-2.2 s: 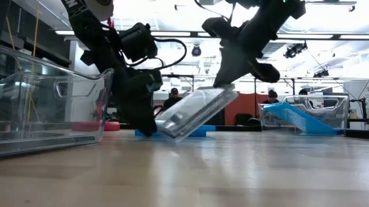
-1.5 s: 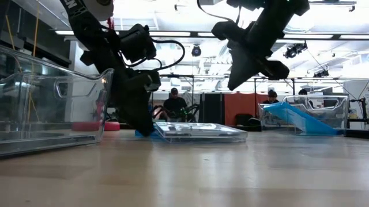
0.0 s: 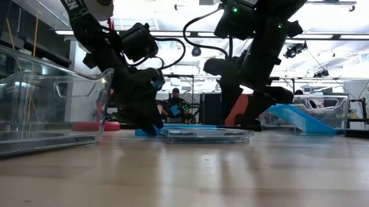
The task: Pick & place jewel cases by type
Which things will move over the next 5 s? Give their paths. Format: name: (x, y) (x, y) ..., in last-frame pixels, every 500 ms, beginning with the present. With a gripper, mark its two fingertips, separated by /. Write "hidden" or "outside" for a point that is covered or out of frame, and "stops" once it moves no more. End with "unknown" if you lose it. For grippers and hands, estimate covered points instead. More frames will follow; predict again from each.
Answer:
clear jewel case: (205, 132) (206, 132) (208, 132) (212, 132) (210, 130) (204, 126) (198, 122) (195, 120) (200, 132) stops
clear jewel case: (204, 139) (204, 139) (205, 139) (209, 139) (207, 136) (202, 132) (198, 127) (195, 126) (223, 139) stops
robot's left gripper: (155, 134)/(162, 125) (158, 132)/(165, 123) (158, 133)/(166, 124) (165, 137)/(172, 126) (164, 138)/(171, 127) (164, 138)/(170, 128) stops
robot's right gripper: (223, 119)/(241, 125) (225, 120)/(242, 126) (225, 120)/(243, 126) (229, 122)/(246, 127) (224, 132)/(242, 136) (210, 127)/(226, 135) (207, 104)/(218, 111) (211, 102)/(214, 105) (214, 89)/(214, 89) (228, 92)/(229, 93) (216, 99)/(231, 108)

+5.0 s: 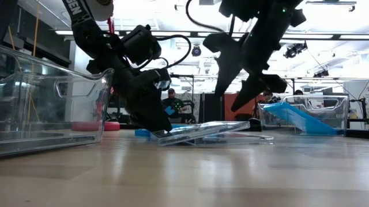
clear jewel case: (201, 133) (201, 133) (200, 132) (196, 132) (187, 131) (186, 130) (189, 119) (193, 108) (190, 78) (191, 56) (194, 29)
robot's left gripper: (165, 137)/(170, 130) (165, 137)/(169, 130) (165, 137)/(169, 130) (165, 137)/(169, 130) (166, 137)/(170, 128) (173, 124)/(175, 111) stops
robot's right gripper: (216, 99)/(231, 108) (216, 116)/(232, 124) (210, 120)/(227, 129) (204, 120)/(218, 129) (208, 122)/(212, 125) (208, 120)/(211, 122) (204, 112)/(206, 113) (202, 78)/(202, 79) (202, 54)/(203, 55) (205, 36)/(206, 37) (209, 15)/(209, 15)

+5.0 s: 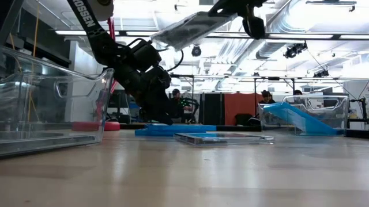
clear jewel case: (194, 29) (194, 9) hidden hidden hidden hidden hidden hidden hidden hidden hidden
robot's right gripper: (209, 15)/(209, 15) outside outside outside outside outside outside outside outside outside outside

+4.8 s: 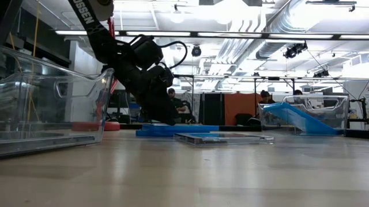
clear jewel case: hidden hidden hidden hidden hidden hidden (7, 3) (24, 33) (37, 52) (39, 56) (28, 76)
robot's left gripper: (174, 125)/(178, 114) (175, 119)/(173, 106) (175, 119)/(173, 106) (176, 120)/(174, 108) (176, 119)/(174, 108) (176, 119)/(173, 108) (176, 118)/(173, 108) (177, 119)/(174, 109) (179, 118)/(177, 109) (182, 115)/(180, 106) (181, 118)/(181, 112)
robot's right gripper: outside outside outside outside outside outside outside (70, 7)/(70, 8) (56, 13)/(56, 14) (52, 3)/(53, 8) outside/(54, 5)

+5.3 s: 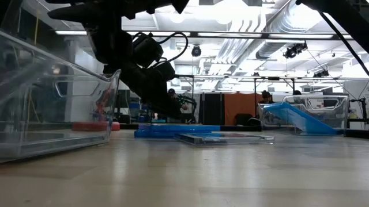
clear jewel case: (20, 89) (46, 130) stops
robot's left gripper: (181, 119)/(181, 113) (181, 118)/(181, 112) (182, 109)/(178, 97) (181, 89)/(174, 70) (201, 82)/(197, 62) (200, 90)/(213, 72) (186, 111)/(205, 96) (166, 118)/(189, 105) (166, 133)/(189, 120) (173, 138)/(196, 124) (176, 144)/(199, 130)
robot's right gripper: outside/(53, 4) outside outside outside (225, 16)/(225, 16) (259, 31)/(259, 31) (266, 56)/(266, 56) (269, 73)/(269, 73) (267, 74)/(267, 74) (267, 83)/(267, 83) (263, 107)/(263, 107)

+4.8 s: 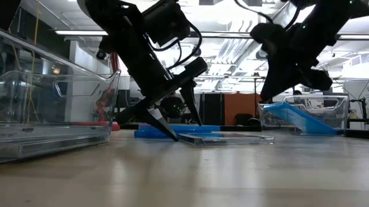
clear jewel case: (223, 139) (226, 139) (227, 139) (227, 139) (228, 139) (225, 139) (222, 139) (216, 132) (212, 126) (210, 122) (208, 118)
robot's left gripper: (178, 138)/(200, 123) (174, 152)/(198, 139) (173, 153)/(196, 140) (172, 153)/(194, 141) (172, 152)/(194, 141) (172, 152)/(193, 141) (171, 152)/(191, 143) (170, 153)/(191, 143) (170, 153)/(192, 143) (171, 153)/(192, 143) (175, 151)/(196, 141)
robot's right gripper: (262, 97)/(262, 97) (260, 112)/(260, 112) (275, 119)/(275, 119) (264, 116)/(278, 123) (259, 129)/(275, 137) (246, 139)/(264, 148) (239, 132)/(257, 144) (235, 101)/(251, 118) (233, 99)/(249, 115) (230, 89)/(244, 108) (226, 78)/(239, 98)

